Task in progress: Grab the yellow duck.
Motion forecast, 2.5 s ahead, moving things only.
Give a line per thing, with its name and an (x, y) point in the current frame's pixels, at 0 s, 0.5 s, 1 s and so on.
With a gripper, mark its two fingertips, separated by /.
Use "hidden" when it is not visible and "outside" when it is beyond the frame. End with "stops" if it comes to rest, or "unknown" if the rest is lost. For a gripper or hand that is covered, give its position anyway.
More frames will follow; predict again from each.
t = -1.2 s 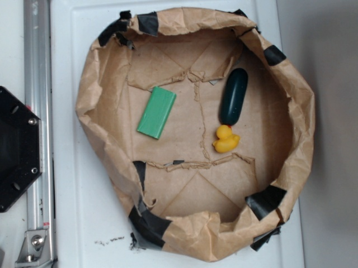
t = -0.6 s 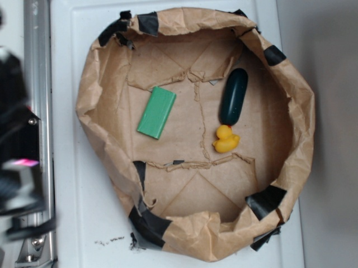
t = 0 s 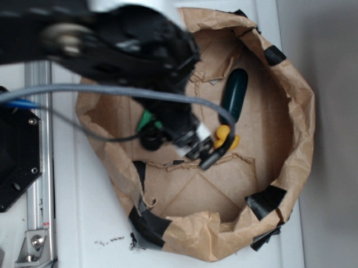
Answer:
black robot gripper: (153, 118)/(187, 97) (186, 115)/(218, 94) (201, 120)/(233, 99) (215, 138)/(246, 116) (214, 156)/(246, 130) (223, 160)/(254, 134)

